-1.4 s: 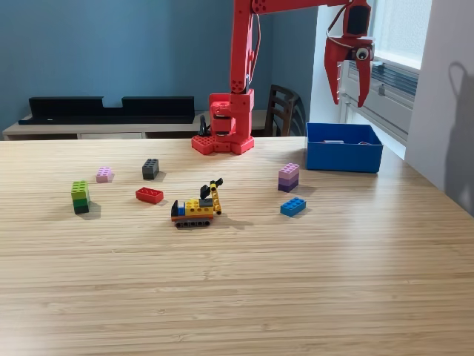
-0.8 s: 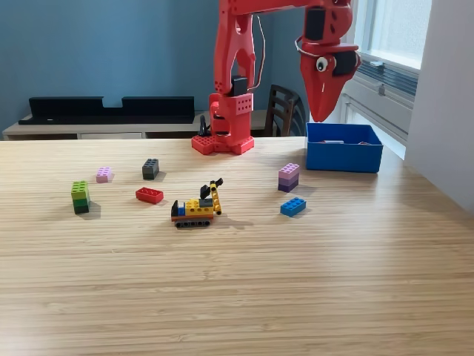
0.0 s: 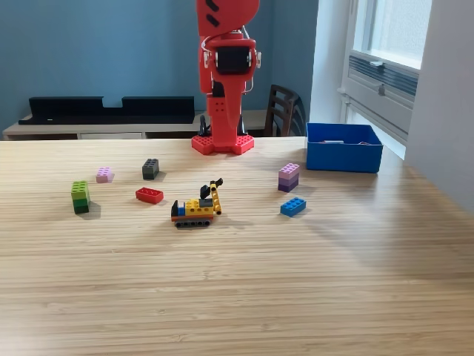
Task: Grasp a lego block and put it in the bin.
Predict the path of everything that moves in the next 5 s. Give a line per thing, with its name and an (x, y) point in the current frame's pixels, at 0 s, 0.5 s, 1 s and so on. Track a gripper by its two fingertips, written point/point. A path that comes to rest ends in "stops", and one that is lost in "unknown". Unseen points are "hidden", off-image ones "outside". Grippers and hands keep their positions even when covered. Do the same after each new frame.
yellow lego excavator: (196, 208) (196, 208) (196, 208) (196, 208) (196, 208) (196, 208) (196, 208) (196, 208) (196, 208) (196, 208) (200, 197)
gripper: (235, 129)/(235, 129) (235, 129)/(235, 129) (213, 145)/(213, 145) (197, 150)/(194, 156) (192, 173)/(189, 181) (189, 183)/(185, 191) (187, 203)/(182, 216) (182, 210)/(176, 222) (194, 213)/(191, 224) (198, 212)/(196, 218) (202, 201)/(199, 207)

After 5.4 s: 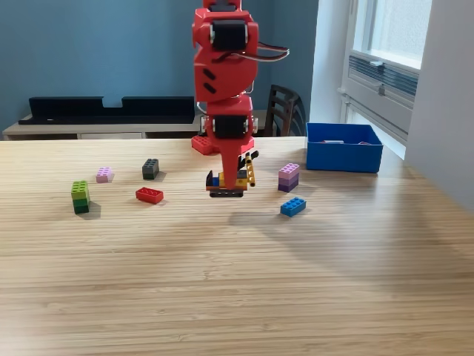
yellow lego excavator: (231, 179) (320, 131) (349, 105) (347, 101) (353, 139) stops
gripper: (233, 180)/(232, 186) (315, 134)/(322, 137) (342, 112)/(352, 114) (340, 108)/(350, 110) (338, 110)/(353, 112) (335, 116)/(335, 116) (264, 129)/(264, 129) (242, 130)/(242, 130) (213, 131)/(213, 131) (163, 147)/(163, 147) (146, 175)/(133, 179)

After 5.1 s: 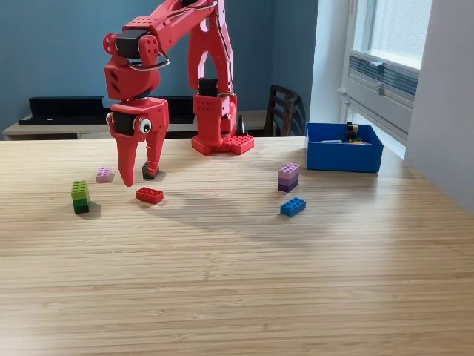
red lego brick: (150, 195) (150, 195) (150, 195) (150, 195) (150, 195) (151, 194) (154, 192) (202, 155) (317, 127) (347, 110) hidden
gripper: (151, 179)/(134, 186) (154, 184)/(135, 192) (152, 188)/(133, 195) (162, 190)/(145, 198) (159, 194)/(144, 201) (155, 198)/(149, 201) (156, 197)/(151, 199) (195, 161)/(190, 163) (321, 130)/(324, 132) (348, 112)/(354, 113) (343, 115)/(359, 116)

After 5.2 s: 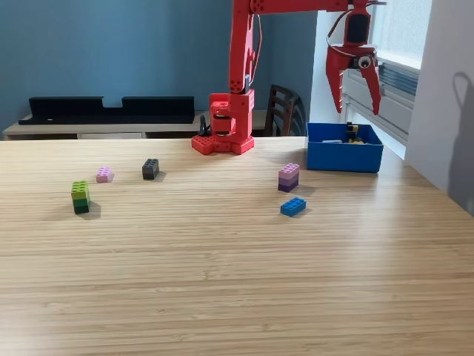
gripper: (343, 114)/(368, 117) (341, 121)/(341, 121) (278, 132)/(278, 132) (273, 130)/(273, 130) (267, 131)/(267, 131) (244, 136)/(244, 136) (162, 145)/(162, 145) (120, 149)/(120, 149) (114, 158)/(90, 160) (111, 167)/(84, 168) (123, 178)/(97, 182)

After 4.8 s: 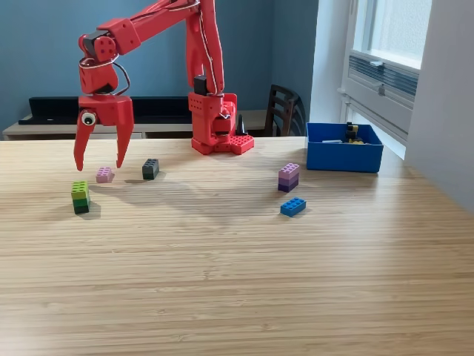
pink lego brick: (104, 174) (104, 174) (105, 174) (108, 174) (143, 162) (196, 147) (293, 124) (353, 107) (355, 102) hidden hidden
gripper: (116, 171)/(89, 173) (119, 179)/(96, 182) (114, 178)/(99, 179) (114, 177)/(108, 177) (117, 163)/(110, 164) (206, 153)/(202, 156) (320, 133)/(323, 135) (351, 109)/(357, 109) (351, 108)/(368, 110) (351, 108)/(352, 108) (316, 128)/(316, 128)

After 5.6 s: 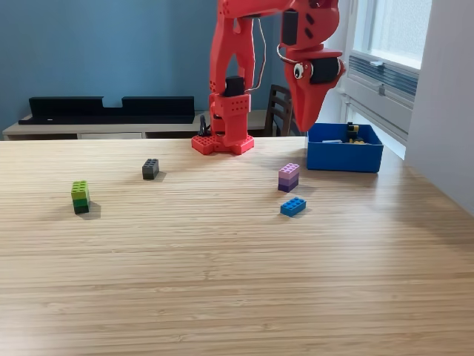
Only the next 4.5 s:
green lego stack: (81, 197) (81, 197) (81, 197) (81, 197) (81, 197) (81, 197) (81, 197) (81, 197) (83, 197) (88, 191)
gripper: (304, 132)/(304, 132) (283, 136)/(283, 136) (175, 136)/(175, 136) (115, 152)/(97, 152) (109, 161)/(78, 161) (99, 180)/(69, 181) (95, 190)/(65, 192) (90, 200)/(65, 202) (89, 200)/(81, 200) (93, 193)/(86, 194)

